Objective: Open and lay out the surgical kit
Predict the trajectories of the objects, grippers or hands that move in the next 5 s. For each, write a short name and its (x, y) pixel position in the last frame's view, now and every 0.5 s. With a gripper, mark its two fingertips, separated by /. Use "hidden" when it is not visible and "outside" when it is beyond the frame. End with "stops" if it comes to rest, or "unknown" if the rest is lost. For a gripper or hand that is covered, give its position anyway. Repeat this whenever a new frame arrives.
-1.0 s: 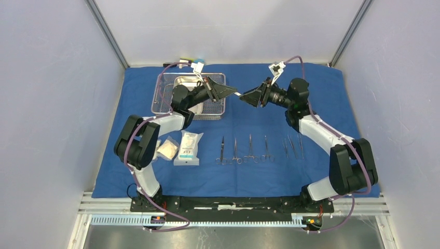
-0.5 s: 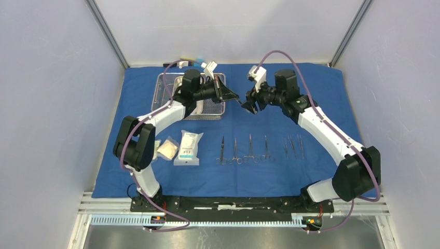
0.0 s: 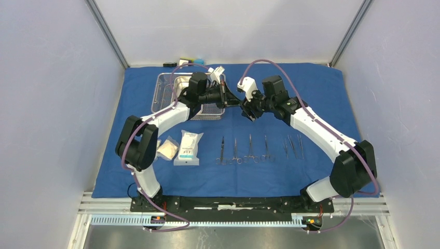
slim metal scalpel handle: (244, 107) (245, 108) (245, 108) (245, 108) (246, 113) (267, 113) (288, 127) (308, 142) (318, 149) stops
robot's left gripper: (243, 103)/(243, 103) (244, 102)/(244, 102) (244, 103)/(244, 103) (243, 103)/(243, 103) (243, 103)/(246, 102) (230, 98)/(237, 98) (217, 96)/(230, 99) stops
robot's right gripper: (242, 114)/(247, 105) (241, 112)/(244, 107) (241, 110)/(243, 108) (241, 110)/(243, 108) (243, 114)/(244, 113) (265, 114)/(266, 113) (305, 133)/(306, 132) (313, 149)/(314, 148) (315, 149)/(317, 148) (319, 147)/(320, 146) (319, 147)/(320, 147)

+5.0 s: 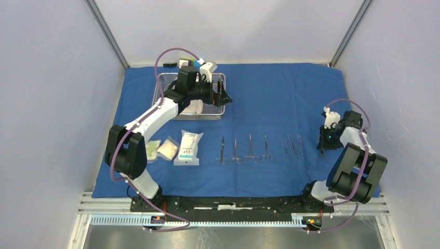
robot's left gripper: (219, 96)/(232, 101) (219, 96)/(232, 101) (220, 97)/(232, 101) (220, 97)/(232, 101) (220, 97)/(232, 102) (220, 97)/(232, 102) (220, 98)/(232, 102) (211, 98)/(224, 102) (189, 90)/(204, 92) (161, 86)/(180, 87) (151, 91)/(172, 93)
robot's right gripper: (319, 147)/(320, 147) (318, 148)/(320, 148) (319, 148)/(321, 148) (319, 148)/(321, 148) (318, 148)/(321, 148) (320, 147)/(322, 147) (319, 143)/(322, 144) (317, 139)/(322, 139) (310, 127)/(327, 125) (305, 99)/(324, 93) (300, 96)/(319, 87)

